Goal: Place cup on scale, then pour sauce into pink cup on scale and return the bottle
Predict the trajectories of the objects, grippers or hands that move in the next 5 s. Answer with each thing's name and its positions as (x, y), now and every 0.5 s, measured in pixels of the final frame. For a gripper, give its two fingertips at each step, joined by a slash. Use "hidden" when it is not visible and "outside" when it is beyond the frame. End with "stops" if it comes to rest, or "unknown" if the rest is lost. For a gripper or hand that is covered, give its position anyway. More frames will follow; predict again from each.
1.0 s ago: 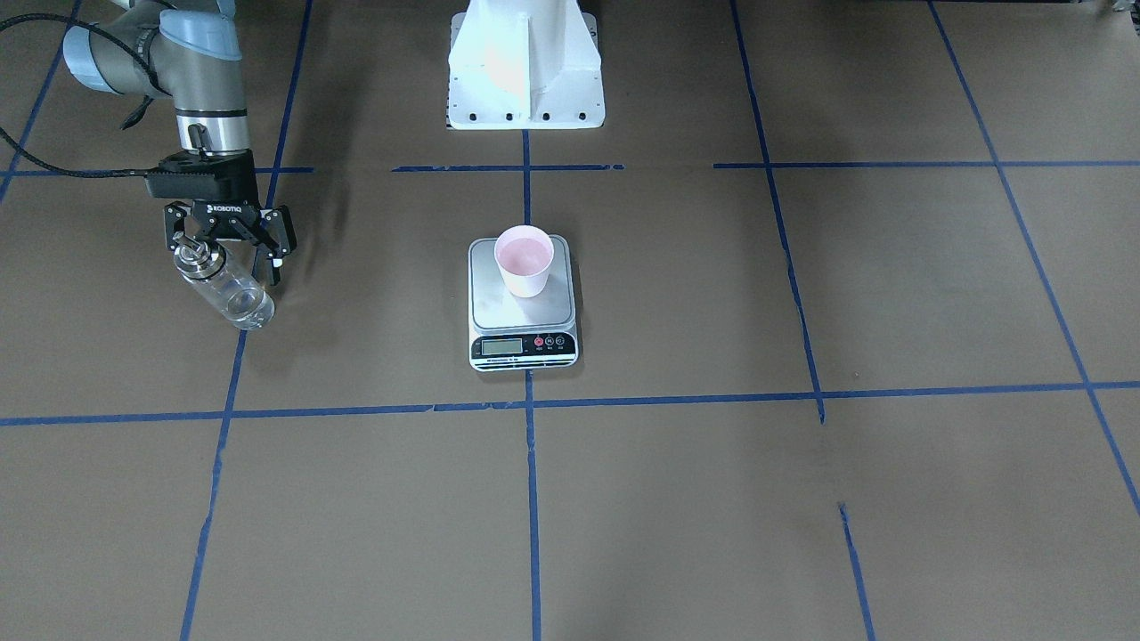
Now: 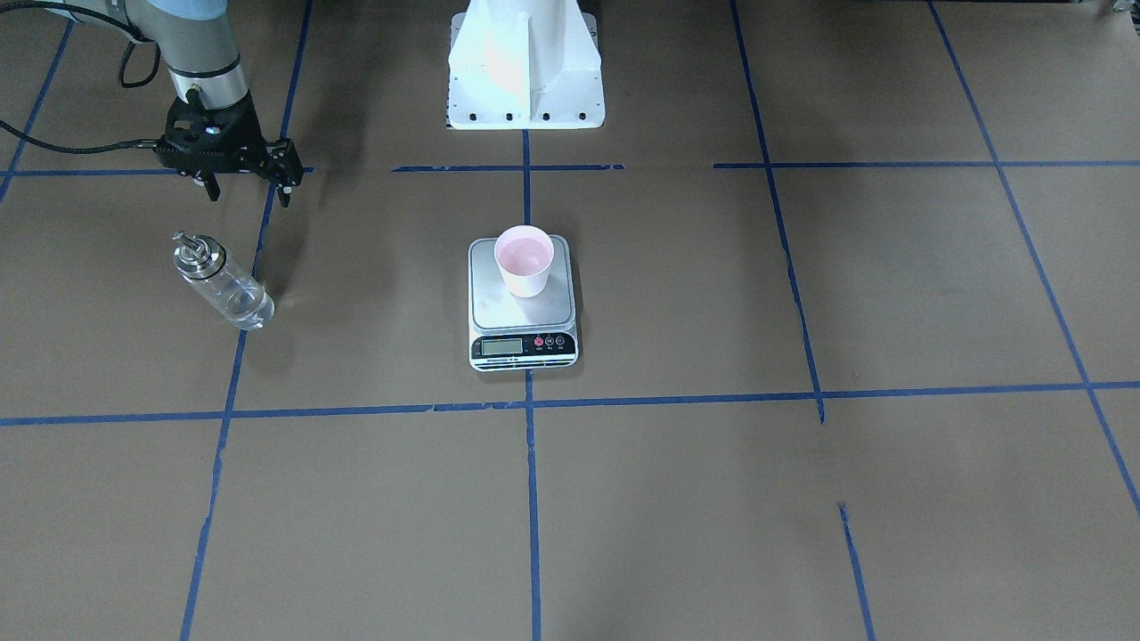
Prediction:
robot's right gripper: (287, 203)/(223, 197) (274, 139)/(210, 136) (229, 99)/(166, 98) (118, 126)/(53, 135) outside outside outside outside outside stops

